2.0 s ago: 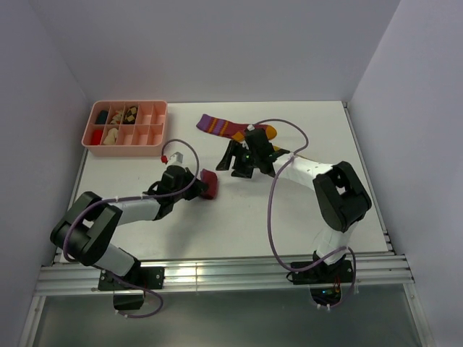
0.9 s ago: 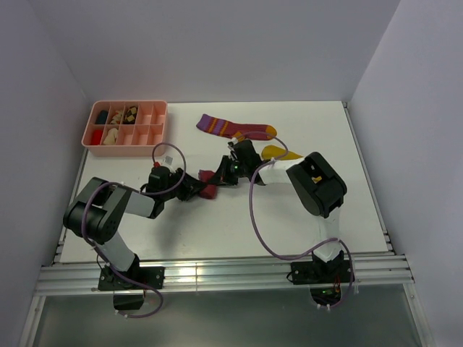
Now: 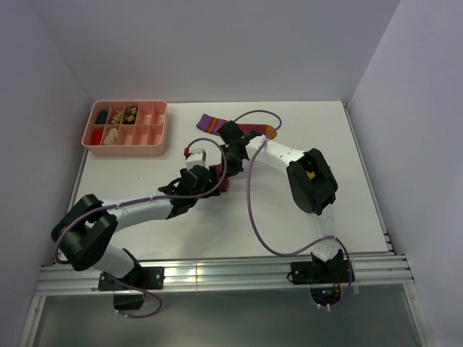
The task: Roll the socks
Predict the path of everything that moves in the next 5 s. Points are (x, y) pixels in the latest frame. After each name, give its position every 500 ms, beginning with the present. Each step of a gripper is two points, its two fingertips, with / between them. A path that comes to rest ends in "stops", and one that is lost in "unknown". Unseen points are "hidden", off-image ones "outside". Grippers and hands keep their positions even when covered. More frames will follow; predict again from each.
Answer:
rolled maroon sock: (220, 179) hidden hidden (218, 181) (215, 180) (215, 179) (214, 179) (214, 179) hidden hidden (169, 129)
robot's left gripper: (201, 185)/(218, 184) (214, 181)/(230, 182) (224, 180)/(224, 180) (217, 183)/(217, 183) (212, 183)/(212, 183) (213, 183)/(213, 183) (203, 186)/(214, 181) (204, 182)/(220, 181) (210, 181)/(218, 181) (209, 180)/(215, 180) (181, 155)/(188, 155)
robot's right gripper: (223, 177)/(225, 177) (223, 177)/(225, 178) (223, 177)/(225, 177) (217, 176)/(229, 181) (216, 177)/(227, 183) (214, 177)/(219, 180) (217, 178)/(217, 178) (215, 177)/(216, 177) (216, 174)/(217, 174) (214, 172)/(221, 175) (238, 144)/(251, 151)

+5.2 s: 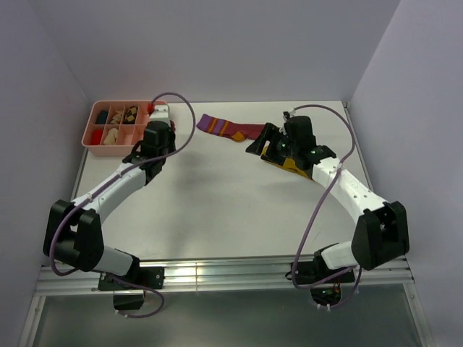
rolled maroon sock: (169, 129) hidden hidden hidden hidden (126, 134) stops
yellow sock: (295, 163) (295, 163) (295, 163) (295, 163) (295, 163) (295, 163) (295, 163) (295, 163) (295, 163) (295, 163) (287, 167)
robot's left gripper: (163, 141)/(170, 140) (122, 127)/(129, 126) (122, 140)/(128, 139) (123, 140)/(129, 139) (118, 139)/(131, 137) (115, 135)/(129, 132) (124, 127)/(134, 125) (127, 132)/(139, 128) (87, 85)/(108, 77) (84, 116)/(112, 104) (98, 151)/(123, 139)
robot's right gripper: (247, 150)/(261, 156) (257, 162)/(271, 167) (259, 164)/(273, 169) (259, 167)/(273, 172) (258, 167)/(271, 172) (257, 167)/(271, 172) (259, 172)/(271, 176) (262, 171)/(275, 175) (273, 138)/(288, 145) (295, 149)/(307, 159) (289, 163)/(300, 172)

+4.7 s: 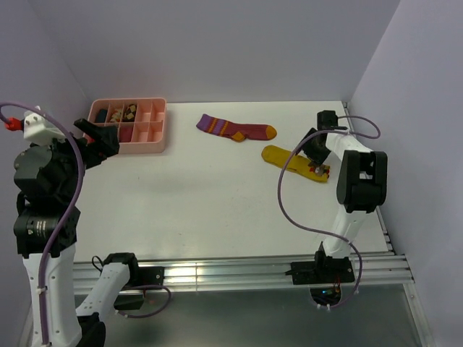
yellow sock: (295, 163) (265, 175) (224, 190) (224, 190) (226, 188) (229, 181) (232, 176) (232, 175) (232, 175) (232, 174) (220, 172)
robot's left gripper: (87, 137)/(114, 126) (104, 157)/(127, 145) (121, 159)/(143, 151) (129, 161)/(151, 155) (131, 164)/(153, 158) (147, 166)/(169, 163) (200, 176)/(220, 187) (234, 189)/(245, 203) (244, 192)/(252, 204) (249, 196)/(249, 196) (238, 193)/(238, 193)
robot's right gripper: (297, 155)/(309, 164) (257, 176)/(268, 184) (230, 170)/(243, 173) (226, 169)/(236, 164) (208, 188)/(216, 182) (224, 167)/(233, 166) (250, 150)/(270, 152) (301, 157)/(323, 168) (304, 167)/(326, 179) (300, 169)/(322, 180) (289, 172)/(308, 179)

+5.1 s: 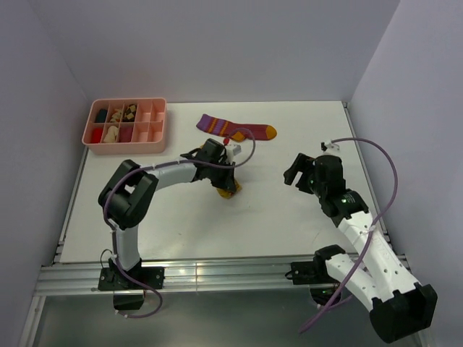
robot's left gripper: (236, 191)/(236, 191) (230, 189)/(230, 189) (229, 184)/(229, 184) (230, 180)/(230, 180) (230, 179)/(230, 179) (230, 181)/(230, 181) (223, 181)/(228, 177) (230, 179)/(237, 181) (236, 185)/(240, 188) (238, 188)/(242, 192) (235, 182)/(241, 188)
robot's right gripper: (286, 173)/(305, 179) (263, 182)/(276, 185) (245, 188)/(252, 193) (233, 178)/(239, 184) (230, 175)/(235, 181) (230, 177)/(232, 180) (235, 180)/(235, 180) stops

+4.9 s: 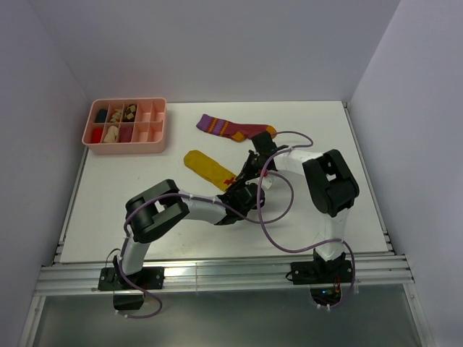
yellow sock: (211, 171) (210, 171) (209, 172) (209, 173) (208, 173) (208, 173) (207, 174) (206, 175) (206, 176) (206, 177) (204, 180)
robot's left gripper: (236, 182)/(242, 188) (231, 181)/(238, 187) (227, 183)/(234, 189) (237, 189)/(243, 195) (231, 187)/(236, 193) (229, 186)/(235, 191) (229, 184)/(235, 190) (227, 184)/(232, 189) (225, 190)/(228, 192) (229, 194)/(229, 194) (226, 194)/(226, 194)
robot's right gripper: (238, 181)/(238, 181) (237, 181)/(237, 181) (237, 181)/(237, 181) (237, 182)/(237, 182) (236, 182)/(236, 182) (235, 183)/(235, 183) (235, 183)/(235, 183) (234, 183)/(234, 183) (234, 184)/(234, 184) (236, 182)/(237, 183) (241, 166)/(248, 171)

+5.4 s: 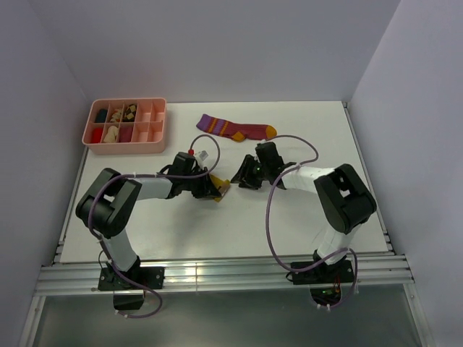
robot's left gripper: (220, 196)/(220, 196) (221, 200)/(221, 200) (220, 200)/(220, 200) (219, 201)/(219, 201) (211, 198)/(216, 196) (210, 185)/(221, 187) (224, 191)/(234, 196) (221, 188)/(229, 193) (217, 188)/(225, 192) (219, 195)/(219, 195) (211, 196)/(211, 196)
robot's right gripper: (232, 180)/(239, 184) (223, 184)/(230, 188) (222, 186)/(229, 190) (221, 189)/(224, 191) (223, 187)/(224, 188) (228, 183)/(229, 183) (227, 183)/(229, 184) (226, 184)/(227, 185) (224, 185)/(225, 185) (223, 185)/(224, 186) (232, 172)/(239, 177)

